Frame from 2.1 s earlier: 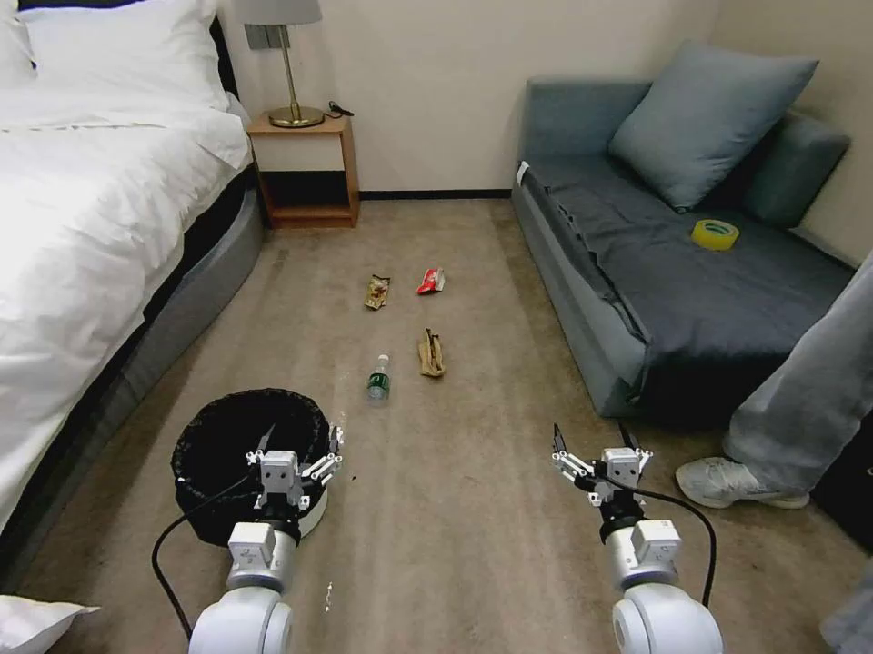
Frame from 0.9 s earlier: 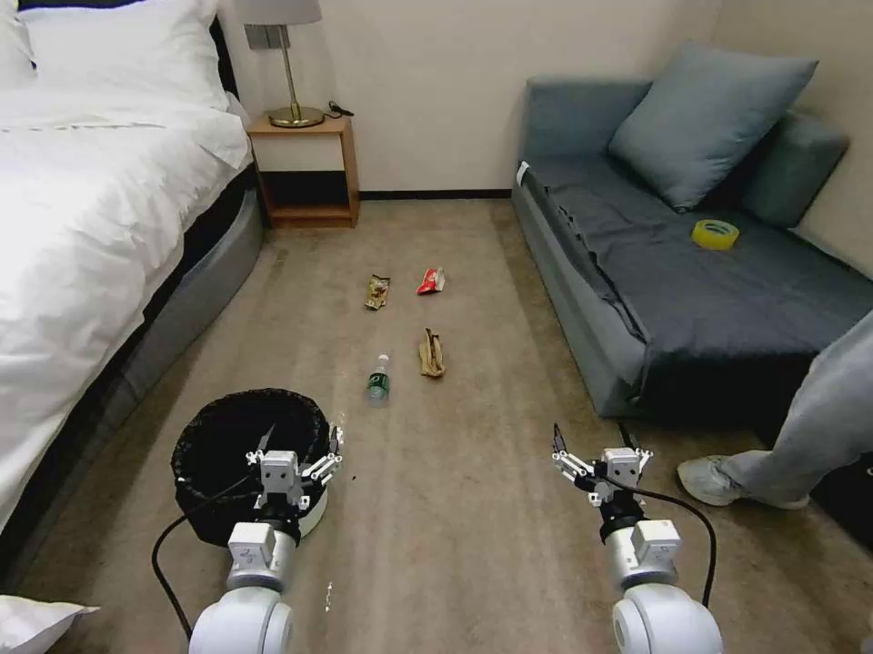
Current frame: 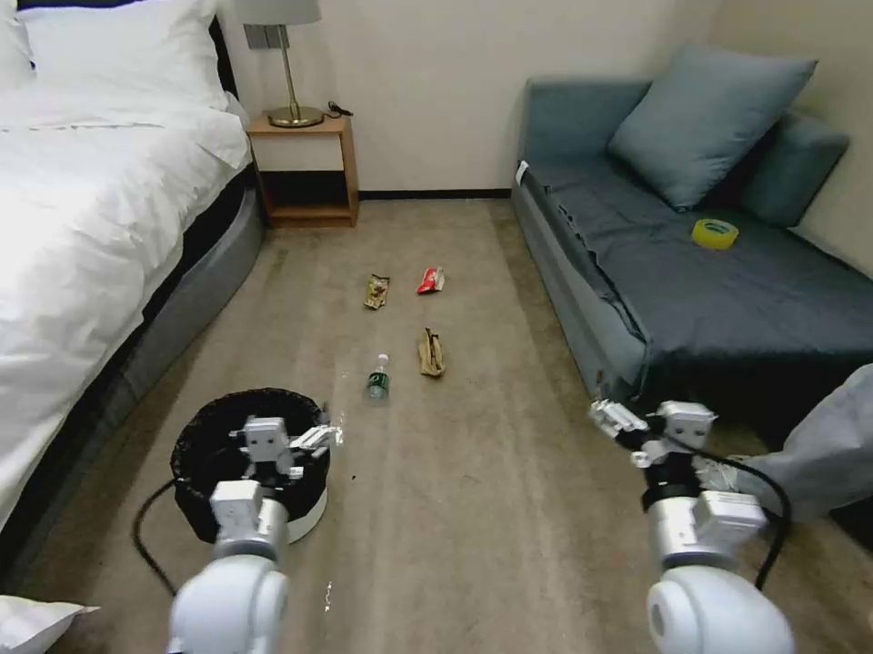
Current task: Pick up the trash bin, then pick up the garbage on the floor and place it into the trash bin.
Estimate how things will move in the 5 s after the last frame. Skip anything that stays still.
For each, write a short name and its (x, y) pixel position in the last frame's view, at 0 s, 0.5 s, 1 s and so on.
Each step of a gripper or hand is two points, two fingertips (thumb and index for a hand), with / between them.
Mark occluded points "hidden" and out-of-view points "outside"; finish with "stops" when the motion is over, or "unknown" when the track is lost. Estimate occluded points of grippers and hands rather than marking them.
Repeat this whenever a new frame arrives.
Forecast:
trash bin with black liner: (252, 469) (252, 469) (252, 469) (252, 469) (254, 469) (259, 469) (258, 467) (245, 466) (231, 467) (226, 467) (219, 465)
crumpled brown paper bag: (431, 354) (431, 354) (431, 354) (431, 354) (431, 354) (431, 354) (431, 354) (431, 354) (431, 354) (431, 362) (431, 406)
clear plastic bottle with green label: (379, 381) (379, 381) (379, 381) (379, 381) (379, 381) (379, 381) (379, 381) (379, 381) (379, 381) (378, 390) (372, 438)
red and white snack wrapper: (431, 282) (431, 282) (431, 282) (431, 282) (431, 282) (431, 282) (431, 282) (431, 282) (431, 282) (431, 287) (432, 313)
black pouch with white trim: hidden hidden hidden hidden (738, 293) (733, 294) (733, 294) (733, 294) (733, 294) (738, 302) (784, 350)
human hand: outside outside outside outside (739, 276)/(730, 301) (768, 286)/(754, 312) outside outside outside outside outside
robot's left gripper: (264, 412)/(329, 408) (170, 431)/(240, 418) (140, 454)/(204, 430) (157, 460)/(215, 437) (180, 474)/(226, 452) (202, 471)/(217, 463) (198, 474)/(200, 473) (156, 442)/(158, 442) (152, 456)/(154, 455) (148, 456)/(150, 455) (139, 455)/(141, 454)
robot's right gripper: (677, 384)/(600, 377) (692, 381)/(614, 370) (687, 382)/(611, 371) (689, 382)/(612, 371) (689, 381)/(612, 371) (691, 380)/(613, 370) (695, 379)/(615, 369) (694, 356)/(615, 348) (677, 352)/(601, 347) (666, 354)/(591, 351) (656, 355)/(583, 354)

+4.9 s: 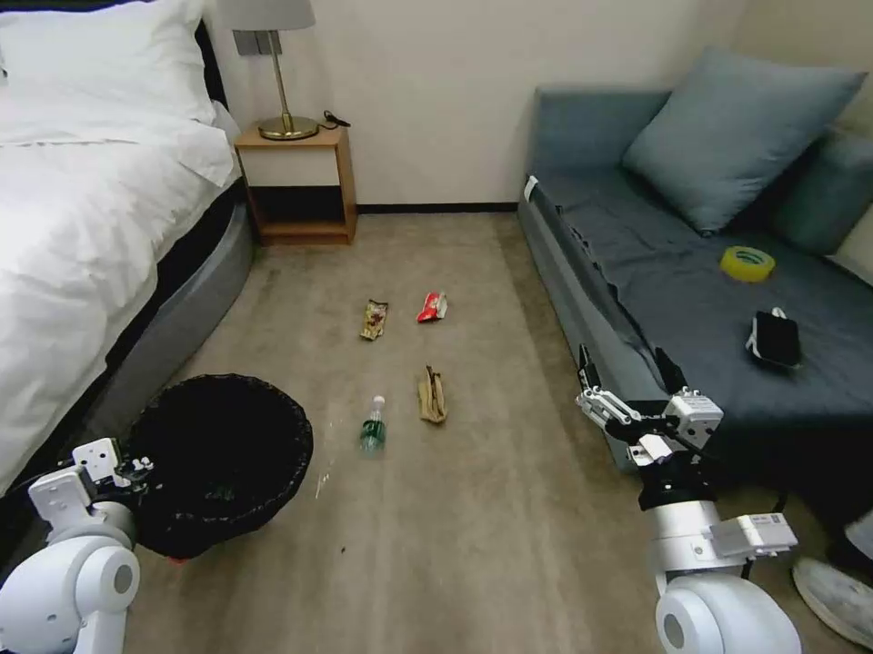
trash bin with black liner: (220, 466) (218, 462) (220, 459) (225, 458) (228, 461) (221, 472) (211, 476) (207, 478) (205, 481) stops
crumpled brown paper bag: (431, 396) (431, 443) (431, 497) (431, 493) (431, 493) (431, 493) (431, 493) (431, 493) (433, 490) (431, 484) (402, 431)
clear plastic bottle with green label: (374, 428) (366, 480) (356, 545) stops
red and white snack wrapper: (432, 308) (432, 335) (431, 367) stops
black pouch with white trim: (775, 339) (821, 394) (871, 456) stops
robot's left gripper: (139, 455)/(141, 454) (139, 453)/(141, 452) (143, 452)/(145, 451) (161, 440)/(163, 439) (157, 447)/(159, 447) (143, 464)/(145, 463) (133, 470)/(135, 469) (130, 470)/(132, 469) (125, 475)/(127, 474) stops
robot's right gripper: (657, 355)/(584, 353) (653, 356)/(580, 356) (641, 352)/(570, 353) (620, 351)/(556, 347) (509, 388)/(462, 381) (478, 468)/(434, 474) (453, 475)/(411, 484) (455, 491)/(414, 503) (448, 497)/(424, 505) (437, 499)/(434, 499) (435, 436)/(435, 436)

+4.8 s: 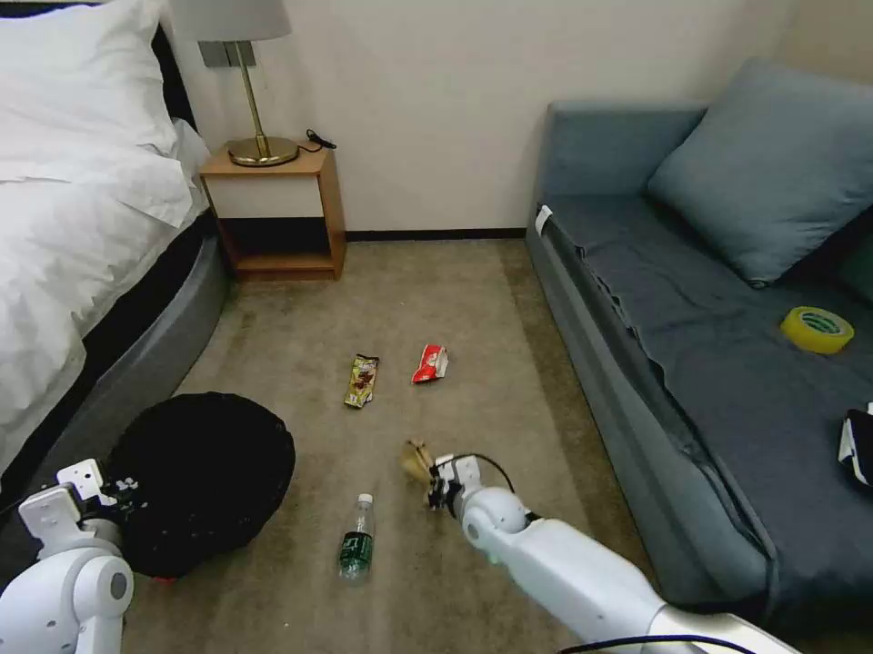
trash bin with black liner: (201, 485) (213, 488) (221, 486) (225, 486) (222, 486) (211, 486) (209, 487) (205, 491) stops
crumpled brown paper bag: (427, 476) (366, 364) (266, 425) hidden (254, 499) (247, 498) (245, 498) stops
robot's left gripper: (121, 478)/(123, 478) (137, 481)/(138, 480) (151, 479)/(153, 479) (152, 479)/(154, 478) (145, 480)/(147, 479) (133, 480)/(135, 479) (131, 482)/(133, 481) (127, 485)/(129, 485) stops
robot's right gripper: (435, 488)/(434, 488) (367, 382)/(366, 382) (260, 445)/(260, 445) (249, 465)/(222, 476) (319, 358)/(261, 373) (413, 391)/(364, 402) (405, 484)/(359, 503) (387, 516)/(342, 540) (383, 534)/(340, 561) (385, 537)/(343, 566) (381, 542)/(363, 555)

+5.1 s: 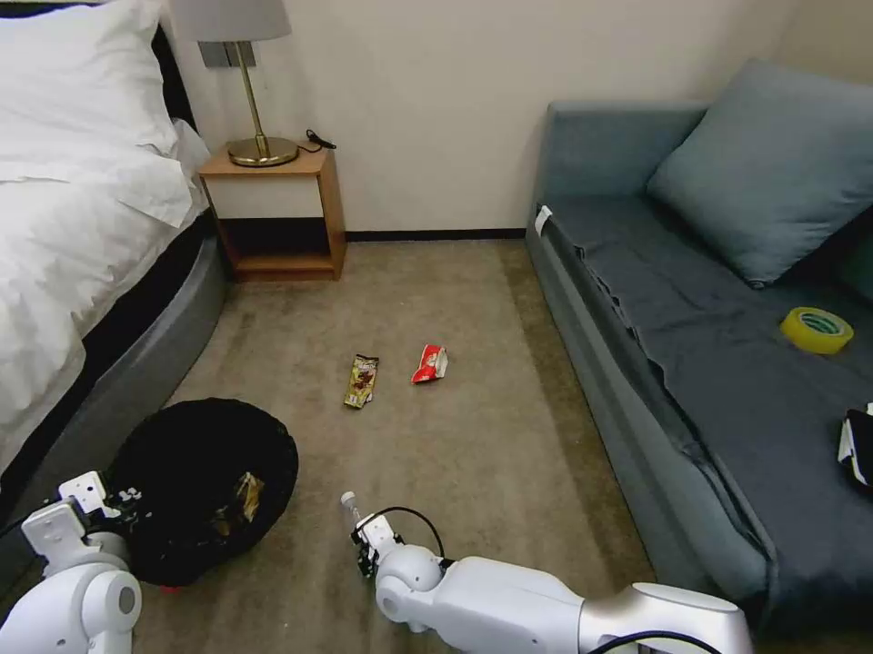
trash bin with black liner: (202, 492) (208, 494) (216, 493) (220, 492) (220, 491) (218, 487) (217, 483) (216, 479) (218, 476) (214, 478) (209, 477)
crumpled brown paper bag: (240, 503) (244, 505) hidden hidden (258, 500) (256, 498) (256, 495) (255, 491) stops
clear plastic bottle with green label: (363, 537) (345, 490) (260, 453) (225, 452) (226, 487) (219, 506) (218, 504) stops
red and white snack wrapper: (431, 364) (431, 364) (431, 364) (431, 364) (431, 364) (431, 364) (431, 364) (431, 364) (431, 364) (430, 379) (430, 411)
black pouch with white trim: (871, 451) (871, 451) (871, 451) (871, 451) (871, 451) (871, 451) (871, 451) (871, 451) (871, 451) (871, 478) hidden
robot's left gripper: (124, 488)/(126, 488) (130, 491)/(132, 490) (140, 488)/(141, 488) (144, 486)/(146, 485) (143, 486)/(144, 486) (141, 483)/(142, 483) (139, 479)/(141, 478) (137, 474)/(139, 473) (139, 472)/(141, 471) (136, 474)/(137, 473) (131, 474)/(133, 473)
robot's right gripper: (381, 541)/(365, 551) (392, 469)/(383, 474) (276, 430)/(262, 435) (246, 474)/(223, 487) (270, 450)/(211, 481) (270, 326)/(199, 347) (461, 237)/(398, 257) (609, 338)/(536, 348) (595, 366)/(524, 372) (579, 365)/(510, 373) (574, 366)/(506, 375)

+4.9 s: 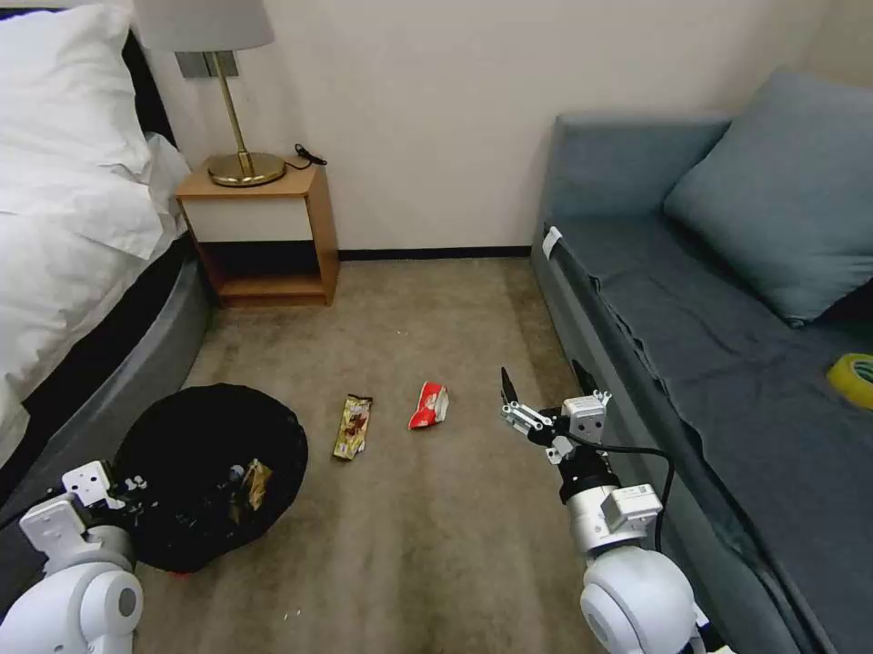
trash bin with black liner: (210, 477) (206, 477) (205, 478) (201, 483) (197, 488) (196, 491) (195, 494) (197, 494) (199, 492) (204, 492) (211, 492)
crumpled brown paper bag: (251, 489) (248, 489) (247, 490) (244, 494) (239, 498) (238, 500) (236, 502) (237, 503) (239, 502) (243, 501) (249, 501)
clear plastic bottle with green label: (214, 499) (210, 497) (210, 498) (207, 503) (202, 508) (200, 511) (199, 513) (200, 514) (201, 513) (205, 512) (211, 512)
red and white snack wrapper: (430, 406) (430, 440) (431, 487) (431, 496) (431, 496) (431, 496) (431, 496) (432, 495) (436, 498) (391, 474) (300, 425)
robot's left gripper: (132, 474)/(134, 473) (126, 474)/(127, 473) (125, 476)/(127, 475) (122, 481)/(124, 480) (118, 486)/(119, 485) (118, 492)/(119, 491) (117, 492)/(119, 491) (119, 490)/(121, 489) (122, 488)/(124, 488) (124, 488)/(126, 487) (132, 488)/(134, 487)
robot's right gripper: (574, 365)/(506, 374) (569, 369)/(501, 378) (562, 370)/(496, 380) (512, 358)/(456, 366) (462, 403)/(416, 407) (476, 454)/(433, 462) (477, 476)/(435, 484) (464, 486)/(435, 492) (450, 488)/(442, 489) (440, 478)/(440, 478) (356, 365)/(355, 365)

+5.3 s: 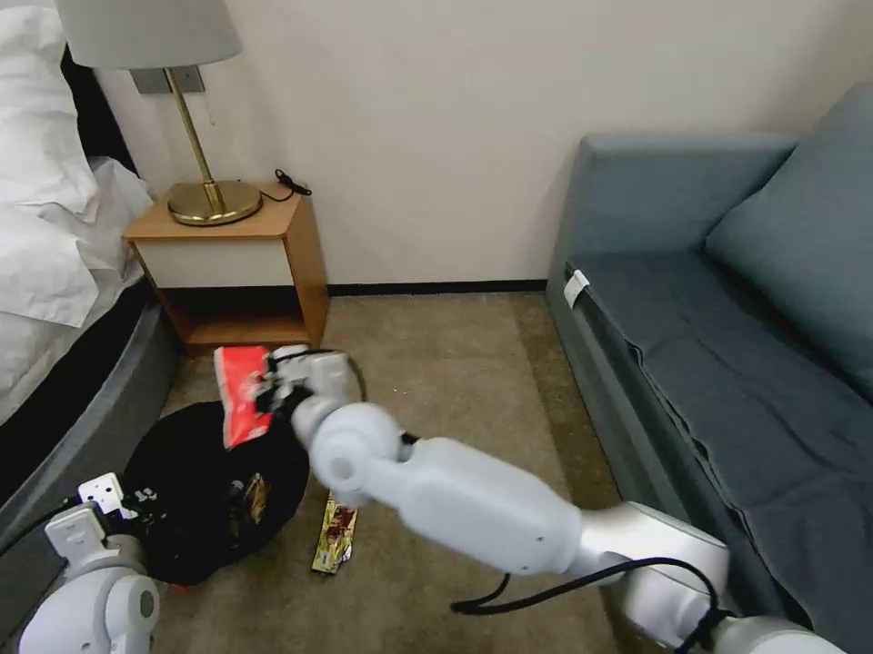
red and white snack wrapper: (245, 395) (231, 439) (216, 482) (210, 480) (213, 477) (214, 475) (215, 474) (216, 473) (216, 476) stops
robot's right gripper: (259, 383)/(259, 384) (221, 463)/(202, 470) (277, 402)/(223, 422) (399, 257)/(337, 274) (530, 273)/(467, 289) (585, 317)/(513, 325) (575, 341)/(505, 349) (553, 333)/(487, 341) (417, 358)/(366, 365) (384, 445)/(341, 468) (370, 507)/(330, 540)

